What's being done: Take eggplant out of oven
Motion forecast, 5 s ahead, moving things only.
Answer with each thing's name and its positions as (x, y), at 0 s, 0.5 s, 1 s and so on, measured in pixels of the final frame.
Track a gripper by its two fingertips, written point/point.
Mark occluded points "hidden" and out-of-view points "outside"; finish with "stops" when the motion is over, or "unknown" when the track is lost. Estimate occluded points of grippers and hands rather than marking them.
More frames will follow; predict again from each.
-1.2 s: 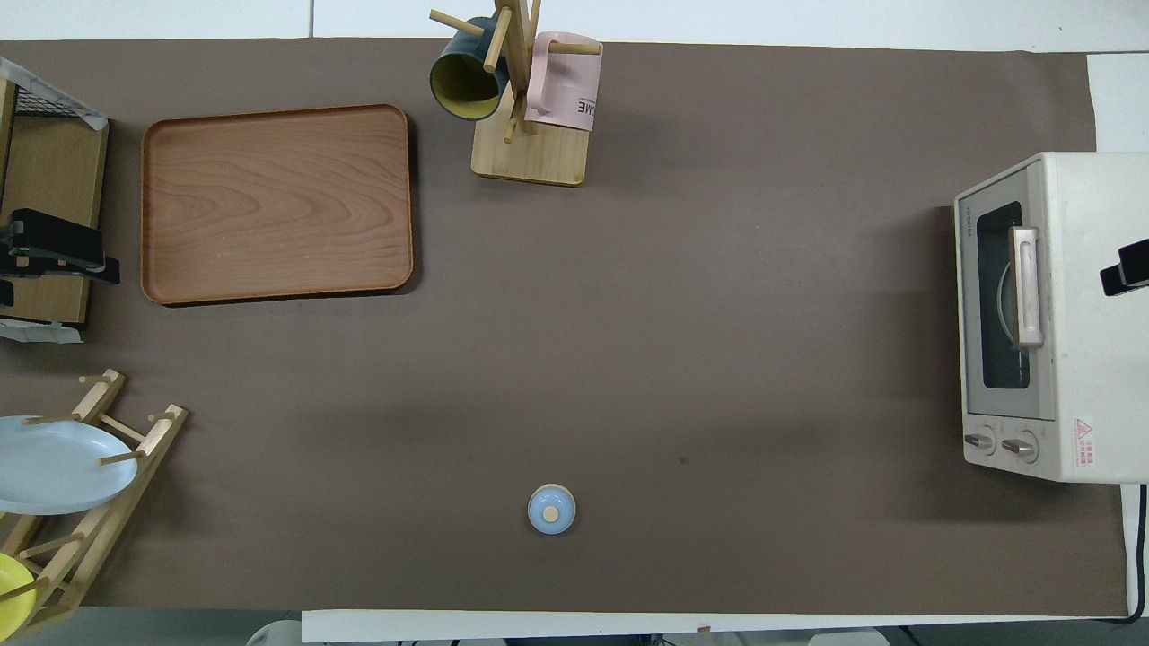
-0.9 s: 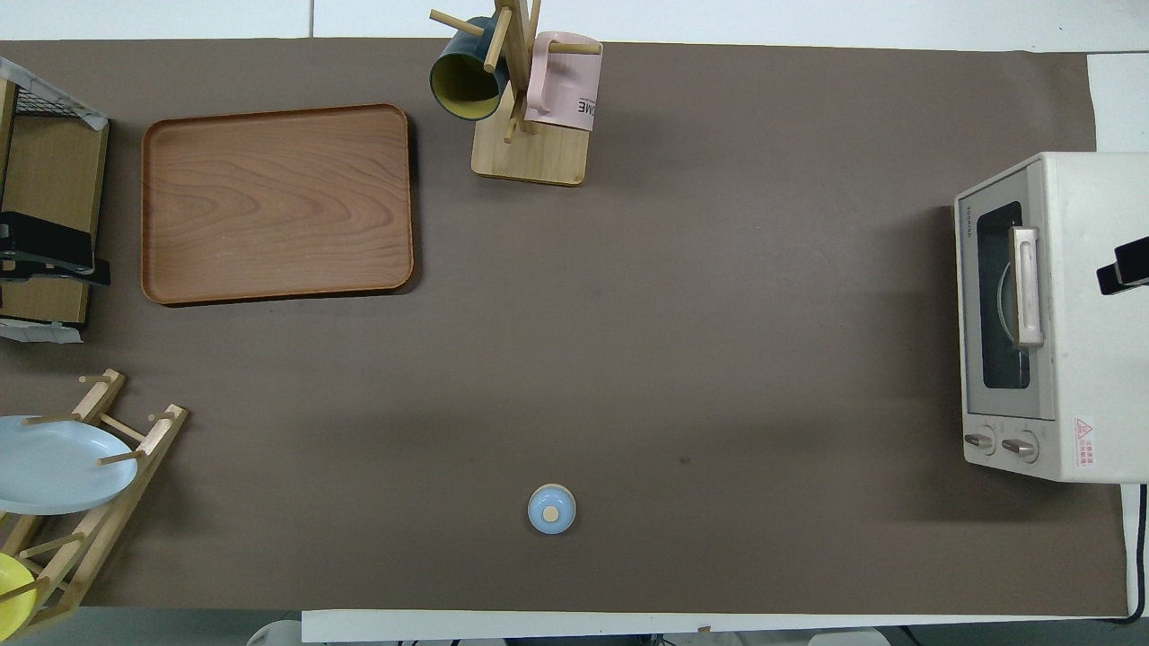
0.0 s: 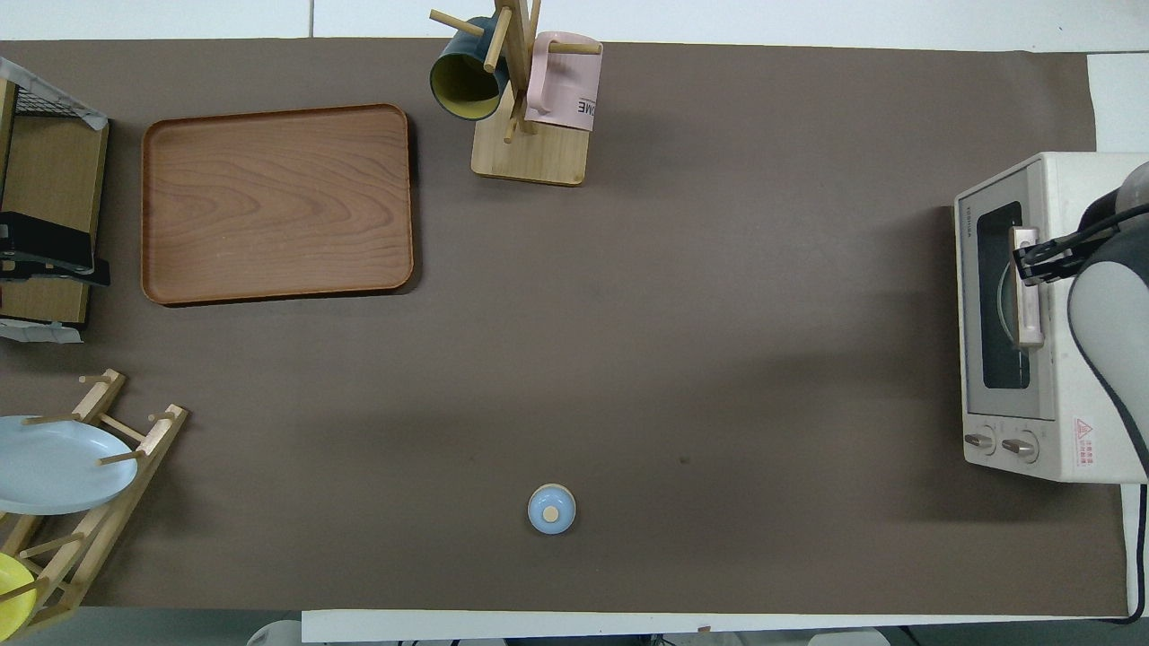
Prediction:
toaster oven door: (1004, 293) (1004, 293) (966, 294) (911, 304) stops
light green plate: hidden hidden hidden (1007, 309) (1007, 309) hidden hidden (808, 286) (584, 337) (569, 345) (569, 345)
dark purple eggplant: hidden hidden hidden (998, 319) hidden hidden hidden (826, 282) (592, 331) (582, 337) (582, 337)
left gripper: (109, 267)/(109, 282) (108, 267)/(108, 282) (106, 269)/(106, 283) (106, 269)/(106, 284) (106, 269)/(106, 284) (106, 271)/(106, 285) (106, 271)/(106, 285) (106, 271)/(106, 286) (104, 278)/(104, 292) (130, 304)/(130, 322) (418, 290)/(416, 314)
right gripper: (1016, 255)/(1023, 280) (1014, 269)/(1036, 273) (938, 269)/(958, 273) (862, 281)/(880, 285) (905, 262)/(919, 279) (948, 289)/(955, 301) (877, 295)/(882, 306) (751, 299)/(755, 310) (536, 321)/(532, 333) (549, 295)/(549, 311) (763, 234)/(779, 247)

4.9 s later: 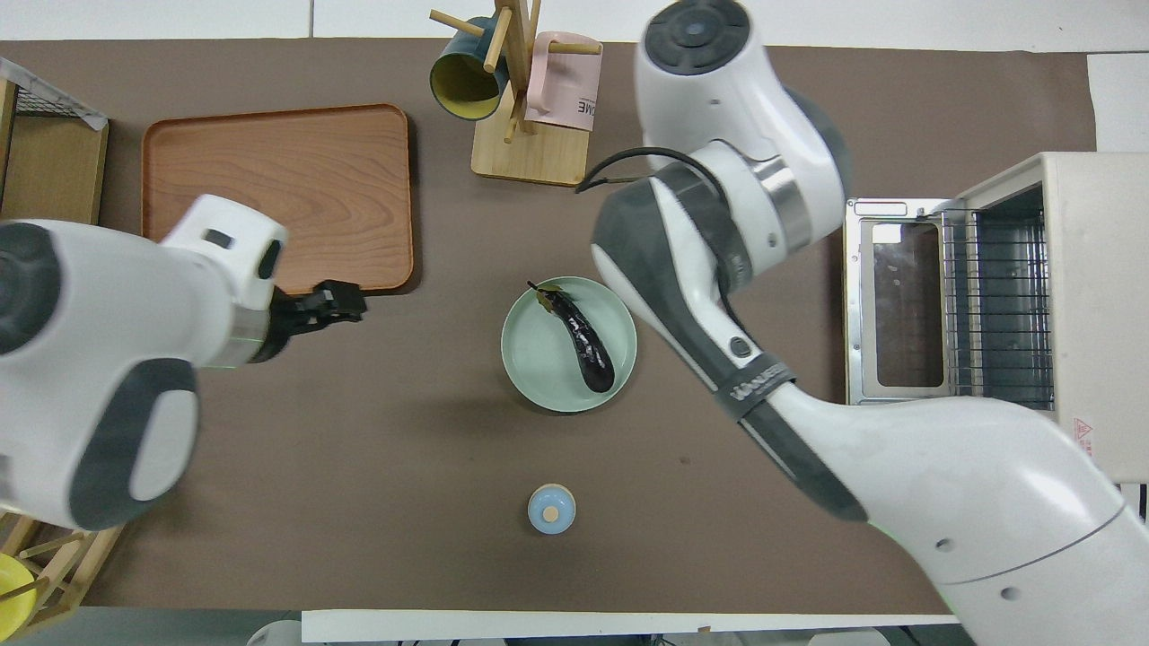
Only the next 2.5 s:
toaster oven door: (908, 305) (908, 305) (912, 302) (995, 293) stops
dark purple eggplant: (582, 337) (582, 337) (590, 344) (469, 294) (312, 224) (293, 219)
left gripper: (361, 291)/(363, 314) (583, 289)/(571, 314) (613, 322)/(574, 335) (492, 270)/(454, 286) (328, 201)/(299, 217) (229, 160)/(230, 189)
right gripper: (738, 215)/(754, 230) (835, 289)/(853, 297) (845, 286)/(863, 293) (1002, 268)/(1021, 274) (1037, 271)/(1045, 289) (1056, 286)/(1063, 307)

